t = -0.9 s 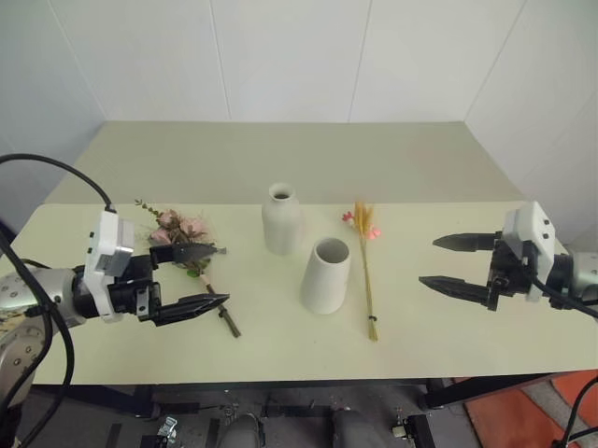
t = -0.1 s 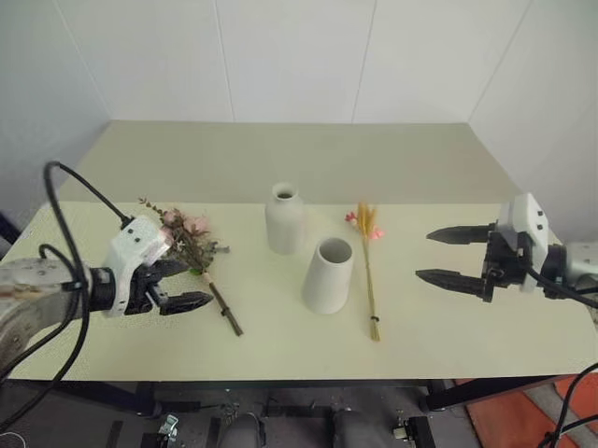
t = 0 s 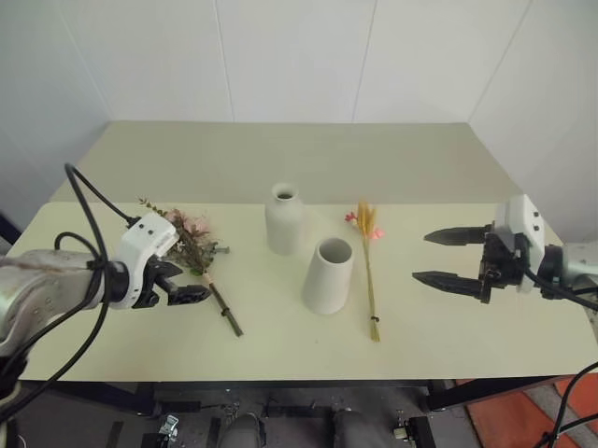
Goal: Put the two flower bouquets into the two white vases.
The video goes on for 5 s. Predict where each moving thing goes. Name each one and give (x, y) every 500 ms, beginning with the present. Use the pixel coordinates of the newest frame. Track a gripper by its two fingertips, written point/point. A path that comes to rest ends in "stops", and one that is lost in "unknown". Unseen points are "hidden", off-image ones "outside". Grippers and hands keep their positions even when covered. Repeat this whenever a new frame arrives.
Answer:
pink rose bouquet: (192, 255) (191, 251) (180, 194) (199, 90) (247, 78) (294, 67) (289, 109) (286, 133) stops
yellow wheat bouquet: (368, 259) (368, 259) (368, 259) (368, 259) (368, 259) (368, 259) (368, 259) (368, 259) (367, 256) (388, 196) (366, 116)
left gripper: (184, 271)/(211, 293) (189, 272)/(206, 282) (177, 230)/(190, 234) (205, 144)/(214, 147) (252, 133)/(259, 136) (298, 121)/(305, 124) (263, 173)/(273, 195) (224, 219)/(235, 266) (224, 218)/(236, 265) (226, 214)/(237, 261) (232, 216)/(239, 262)
right gripper: (423, 238)/(411, 274) (419, 236)/(408, 274) (418, 236)/(408, 275) (416, 234)/(405, 273) (417, 237)/(405, 276) (419, 240)/(405, 279) (398, 251)/(386, 276) (372, 265)/(363, 272) (371, 266)/(364, 272) (397, 219)/(391, 219) (363, 157)/(359, 155)

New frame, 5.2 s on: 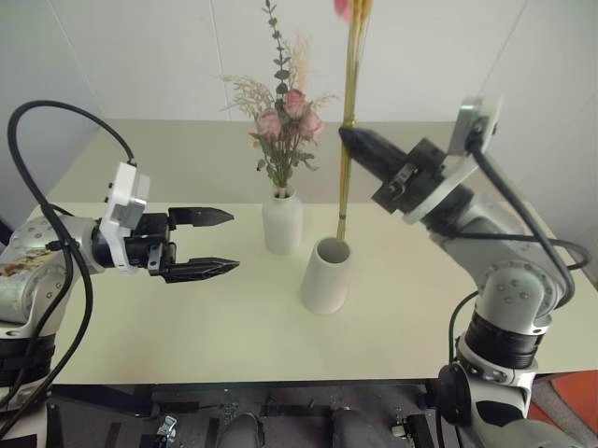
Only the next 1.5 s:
yellow wheat bouquet: (352, 84) (328, 134) (311, 174) (305, 190)
left gripper: (235, 217)/(240, 263) (226, 224)/(233, 269) (218, 233)/(226, 276) (210, 239)/(221, 280)
right gripper: (344, 132)/(339, 130) (363, 181)/(353, 192) (399, 217)/(384, 243) (419, 231)/(401, 261)

